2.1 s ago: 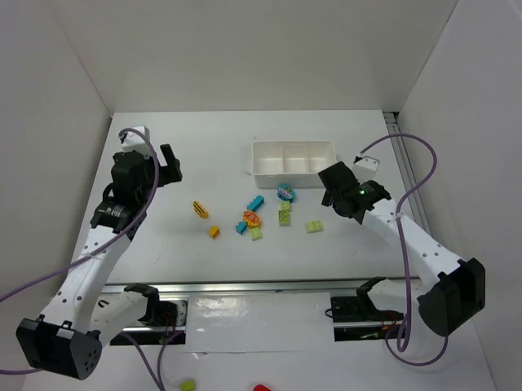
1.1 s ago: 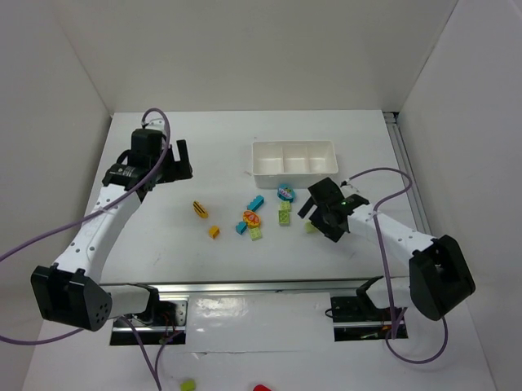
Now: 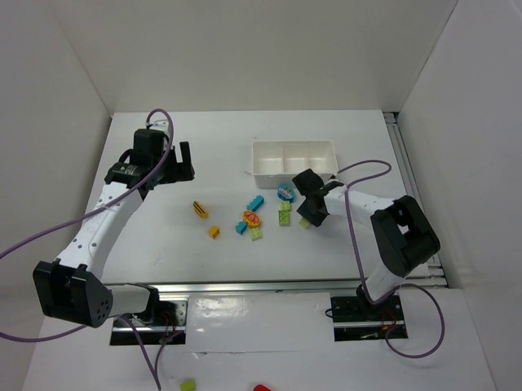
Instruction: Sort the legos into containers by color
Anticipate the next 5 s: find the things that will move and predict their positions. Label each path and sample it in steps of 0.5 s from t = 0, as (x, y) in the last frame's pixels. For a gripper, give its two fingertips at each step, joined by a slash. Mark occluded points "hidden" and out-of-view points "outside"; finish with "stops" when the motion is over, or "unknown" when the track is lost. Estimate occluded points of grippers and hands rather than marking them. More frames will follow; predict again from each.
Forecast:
lime green rectangular brick: (307, 221) (309, 199) (300, 172) (287, 163) (287, 163) (287, 163) hidden (287, 163) (287, 163) hidden hidden
lime green rectangular brick: (284, 218) (284, 218) (284, 218) (284, 218) hidden hidden hidden (295, 164) hidden hidden hidden
robot's left gripper: (164, 174)/(192, 171) (167, 177)/(194, 175) (166, 177)/(194, 175) (166, 176)/(194, 172) (168, 178)/(195, 174) (168, 179)/(195, 174) (169, 178)/(197, 174) (172, 181)/(199, 177) stops
robot's right gripper: (305, 216)/(313, 221) (306, 171)/(314, 176) (301, 151)/(311, 155) (294, 159)/(316, 165) (275, 216)/(297, 214) (277, 217)/(285, 217) (285, 167)/(295, 167) (286, 154)/(307, 158) (277, 202)/(301, 204) (277, 205)/(291, 206) (285, 194)/(294, 195)

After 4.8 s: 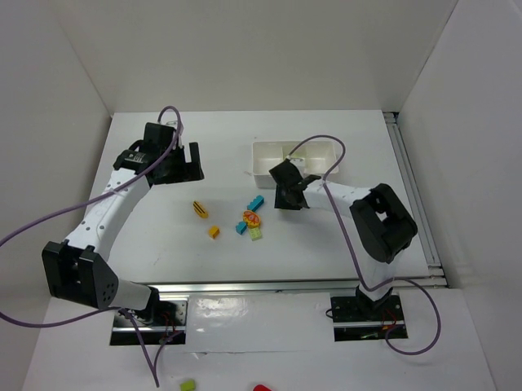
small lime green square brick: (255, 234) (255, 234) (255, 234) hidden hidden hidden hidden (293, 162) stops
yellow brick with black stripes: (201, 209) (201, 209) (201, 209) (201, 209) (201, 209) (201, 209) (201, 209) (201, 209) (201, 209) (227, 178) (273, 151)
robot's left gripper: (174, 179)/(201, 176) (173, 179)/(200, 176) (170, 178)/(198, 175) (171, 181)/(199, 178) (171, 181)/(198, 177) (171, 183)/(198, 180) (172, 189)/(199, 186) (183, 211)/(206, 204) (198, 216)/(206, 212) (219, 189)/(224, 188) (271, 153)/(276, 153)
robot's right gripper: (280, 205)/(288, 205) (293, 159)/(302, 161) (281, 170)/(303, 172) (244, 240)/(267, 230) (250, 240)/(259, 235) (274, 187)/(284, 186) (290, 151)/(304, 154) (290, 152)/(312, 155) (302, 156)/(325, 158) (310, 157)/(332, 160) (321, 165)/(345, 170)

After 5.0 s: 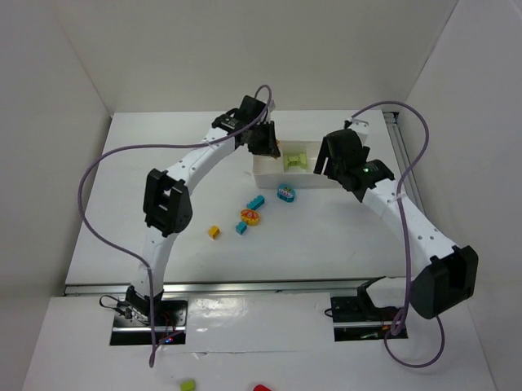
yellow brick with black stripes: (277, 149) (272, 164) (272, 168) stops
small yellow brick: (214, 232) (214, 232) (214, 232) (222, 216) (237, 187) (270, 154) (265, 160) (264, 161) (263, 161) hidden (263, 161)
orange-yellow patterned oval brick: (250, 217) (250, 217) (250, 217) (250, 217) (250, 217) (250, 217) (250, 217) (250, 217) (250, 216) hidden (264, 166)
robot's left gripper: (272, 155)/(276, 155) (253, 160)/(273, 161) (202, 221)/(227, 223) (206, 231)/(220, 231) (230, 192)/(235, 192) (261, 154)/(278, 153) (235, 180)/(261, 182) (231, 215)/(256, 219) (239, 217)/(258, 220) (251, 181)/(270, 184) (260, 154)/(279, 156)
robot's right gripper: (323, 165)/(346, 171) (326, 181)/(349, 187) (317, 185)/(340, 190) (314, 186)/(337, 191) (315, 186)/(338, 191) (317, 186)/(340, 191) (319, 185)/(342, 190) (314, 187)/(337, 191) stops

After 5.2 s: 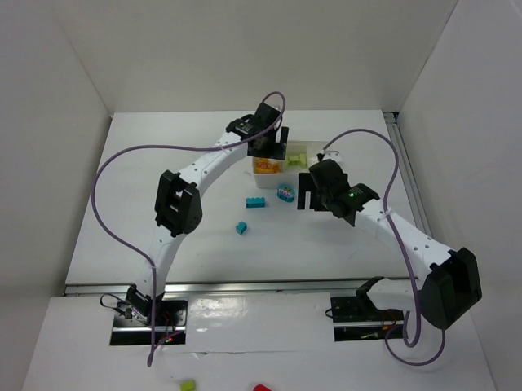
teal patterned oval brick: (285, 193) (285, 193) hidden hidden hidden hidden (320, 165) stops
robot's left gripper: (257, 155)/(281, 158) (239, 135)/(267, 137) (216, 148)/(244, 149) (216, 149)/(245, 149) (217, 150)/(245, 150) (221, 194)/(248, 197) (213, 207)/(240, 209) (185, 187)/(212, 182) stops
robot's right gripper: (301, 201)/(328, 201) (283, 209)/(307, 205) (275, 201)/(296, 195) (279, 196)/(293, 193) (285, 181)/(300, 178) (312, 152)/(328, 154) (300, 156)/(323, 158) (249, 211)/(274, 205) (241, 203)/(266, 202) (247, 203)/(265, 203) (270, 175)/(290, 177)

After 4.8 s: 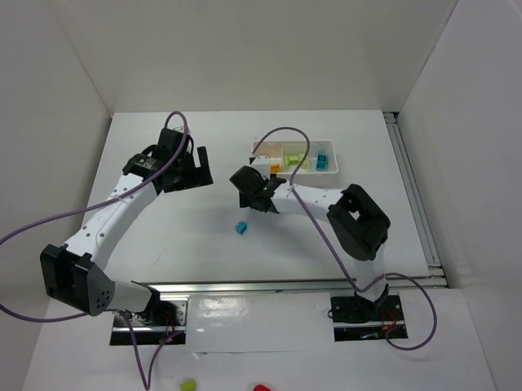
robot's left gripper: (183, 186)/(210, 180) (189, 189)/(215, 184) (190, 189)/(217, 185) (189, 189)/(216, 185) (164, 178)/(191, 169) stops
robot's right gripper: (249, 199)/(268, 198) (321, 152)/(339, 159) (315, 147)/(338, 155) (301, 151)/(321, 154) (227, 246)/(246, 230) (234, 236)/(250, 223) (241, 220)/(250, 213) (264, 182)/(283, 176) (240, 220)/(260, 208) (242, 227)/(253, 219) (252, 206)/(260, 202)

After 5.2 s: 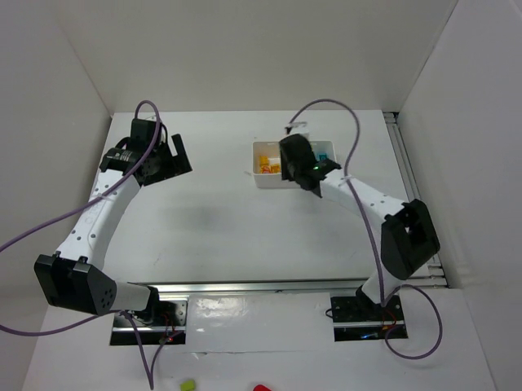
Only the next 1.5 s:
robot's right gripper: (287, 170)/(297, 169) (322, 153)/(332, 156) (318, 137)/(343, 144) (375, 171)/(397, 187)

